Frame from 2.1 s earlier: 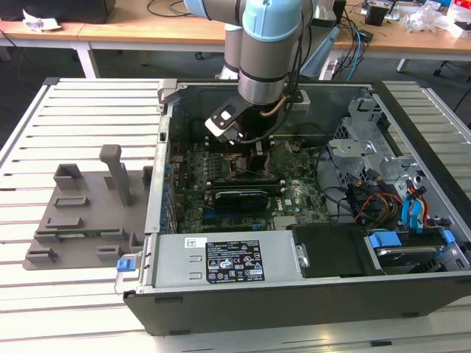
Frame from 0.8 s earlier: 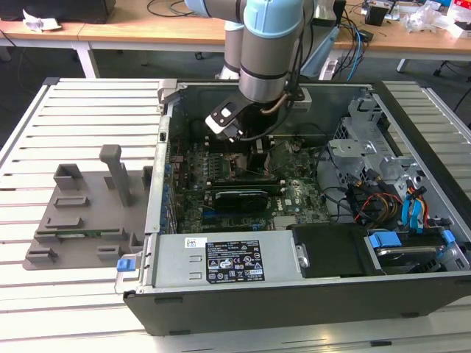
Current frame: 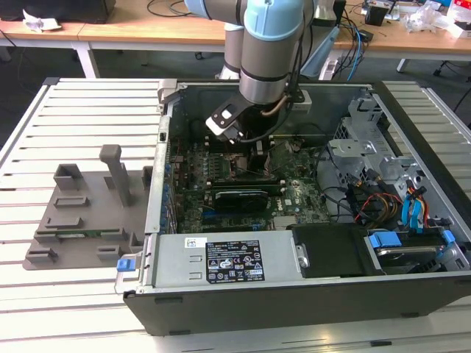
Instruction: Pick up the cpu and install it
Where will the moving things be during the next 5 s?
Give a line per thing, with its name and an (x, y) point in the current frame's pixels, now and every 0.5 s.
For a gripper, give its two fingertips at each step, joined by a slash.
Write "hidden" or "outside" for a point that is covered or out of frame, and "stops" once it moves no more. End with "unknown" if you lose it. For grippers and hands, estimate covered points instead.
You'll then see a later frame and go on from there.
gripper: (251, 174)/(249, 159) (251, 174)/(249, 159) (250, 174)/(248, 160) (250, 175)/(248, 159) (251, 173)/(248, 155) (252, 165)/(249, 150) (252, 147)/(252, 146) (253, 136)/(253, 136) (254, 134)/(254, 134) (254, 134)/(254, 134) (261, 134)/(261, 134)

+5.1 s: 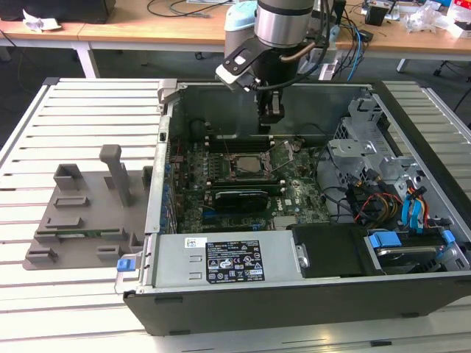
gripper: (263, 134)/(263, 134) (274, 133)/(274, 133) (285, 133)/(285, 133) (297, 133)/(297, 133) (308, 133)/(308, 133) (318, 134)/(318, 134) (318, 138)/(318, 138) (317, 138)/(317, 138) (308, 138)/(308, 138) (305, 139)/(305, 139) (302, 140)/(302, 140)

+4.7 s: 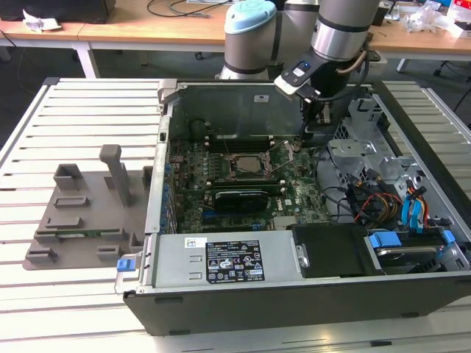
metal CPU socket retention bracket: (280, 157) (280, 157) (280, 157) (280, 157) (277, 156) (274, 155) (271, 154) (265, 154) (259, 155) (249, 165) (249, 165)
gripper: (304, 140)/(304, 139) (300, 141)/(300, 140) (297, 142)/(297, 142) (301, 146)/(301, 146) (295, 150)/(295, 149) (288, 150)/(288, 150) (284, 150)/(284, 150) (279, 150)/(279, 150) (274, 150)/(274, 150) (270, 150)/(270, 150) (263, 153)/(263, 153)

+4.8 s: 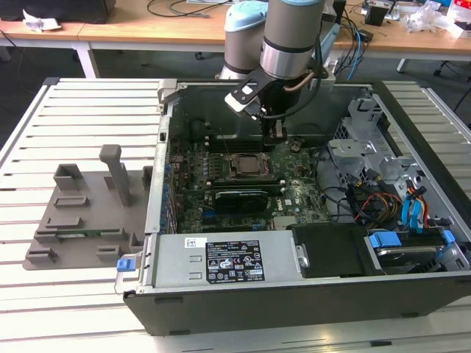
gripper: (267, 151)/(267, 151) (259, 155)/(259, 155) (239, 163)/(239, 163) (237, 165)/(237, 164) (239, 165)/(239, 165) (246, 163)/(246, 163) (250, 159)/(250, 158) (250, 154)/(250, 154) stops

